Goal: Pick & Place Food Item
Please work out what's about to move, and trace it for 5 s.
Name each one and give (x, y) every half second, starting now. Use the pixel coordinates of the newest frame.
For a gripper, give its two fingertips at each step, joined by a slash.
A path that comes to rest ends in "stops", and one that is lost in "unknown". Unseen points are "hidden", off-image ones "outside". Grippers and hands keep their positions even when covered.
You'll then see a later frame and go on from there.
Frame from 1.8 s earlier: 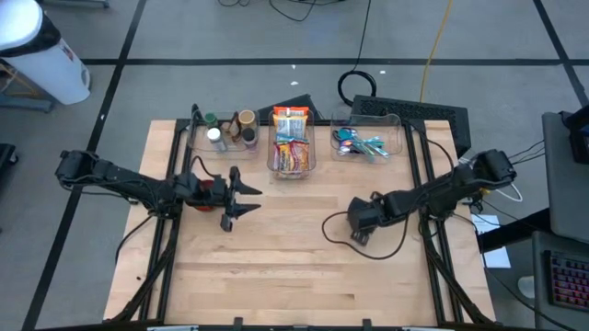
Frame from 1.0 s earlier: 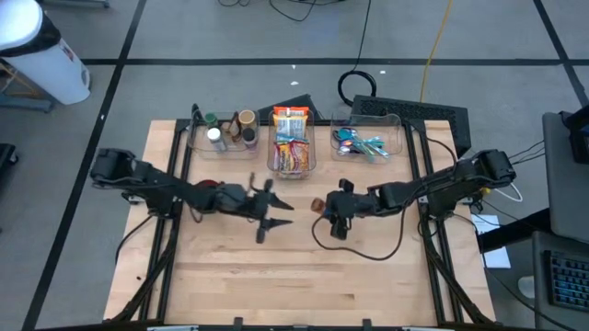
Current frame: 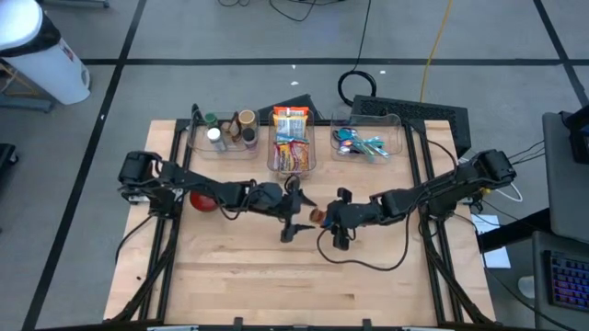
black-capped orange spice jar: (324, 219) (322, 219) (322, 219) (323, 218) (321, 213) (303, 201) (320, 201) (325, 209) stops
robot's left gripper: (318, 207)/(316, 228) (318, 201)/(316, 222) (317, 206)/(316, 221) (317, 207)/(316, 220) (316, 203)/(314, 216) (293, 191)/(291, 205) (304, 190)/(302, 205) (311, 197)/(308, 211) stops
robot's right gripper: (321, 227)/(322, 217) (319, 228)/(320, 218) (319, 228)/(319, 218) (320, 229)/(321, 217) (326, 224)/(326, 209) (334, 213)/(336, 198) (329, 214)/(331, 198) (322, 219)/(323, 202) (321, 223)/(322, 205) stops

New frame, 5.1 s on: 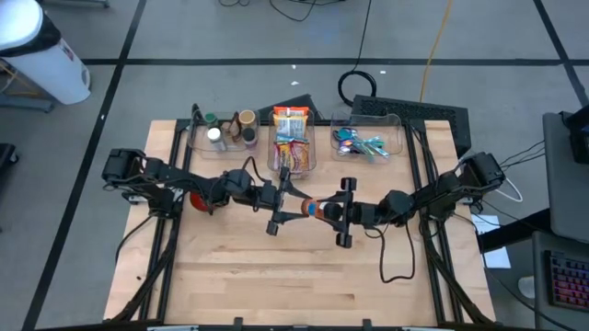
black-capped orange spice jar: (321, 210) (319, 207) (317, 203) (316, 202) (314, 200) (312, 199) (311, 198) (311, 197) (311, 196) (309, 195) (296, 188)
robot's left gripper: (313, 198)/(310, 214) (312, 189)/(311, 207) (316, 193)/(313, 216) (317, 197)/(314, 220) (317, 196)/(315, 214) (312, 192)/(310, 210) (319, 189)/(316, 209) (317, 179)/(315, 205) (317, 183)/(316, 201) (316, 184)/(315, 199) (306, 182)/(304, 197)
robot's right gripper: (319, 220)/(319, 206) (317, 212)/(318, 200) (313, 209)/(314, 196) (311, 207)/(312, 195) (309, 206)/(310, 194) (307, 206)/(308, 195) stops

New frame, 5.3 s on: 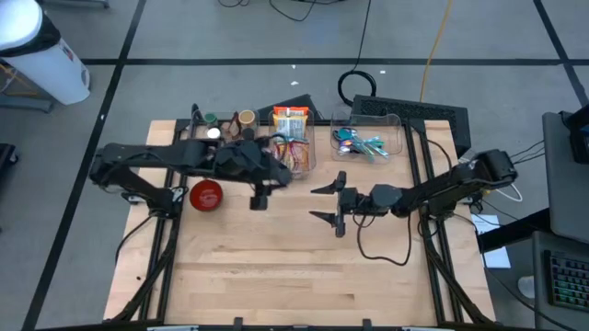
black-capped orange spice jar: (281, 177) (242, 144) (228, 136) (226, 135) (229, 136) (232, 138) stops
robot's left gripper: (291, 170)/(291, 185) (247, 133)/(252, 147) (227, 127)/(237, 136) (220, 126)/(231, 130) (223, 128)/(235, 131) (226, 131)/(237, 133) (227, 134)/(239, 136) (227, 135)/(240, 136) (225, 130)/(240, 133) (238, 129)/(247, 137) (213, 135)/(219, 144)

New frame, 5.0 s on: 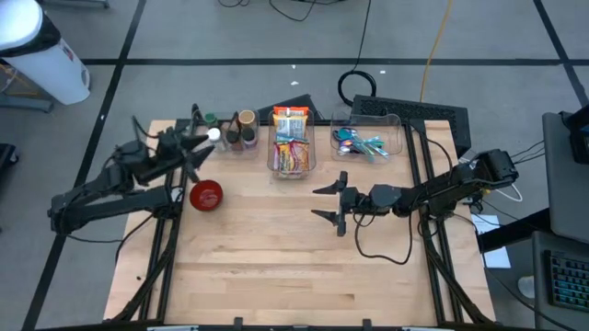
robot's left gripper: (213, 135)/(219, 144) (204, 149)/(207, 161) (218, 158)/(220, 169) (228, 166)/(230, 176) stops
robot's right gripper: (311, 209)/(313, 192) (311, 209)/(313, 192) (311, 209)/(313, 192) (311, 209)/(313, 192) (316, 208)/(317, 190) (351, 201)/(352, 184) (361, 201)/(361, 184) (360, 197)/(363, 181) (362, 194)/(366, 178) (369, 192)/(372, 176) (368, 193)/(371, 177)

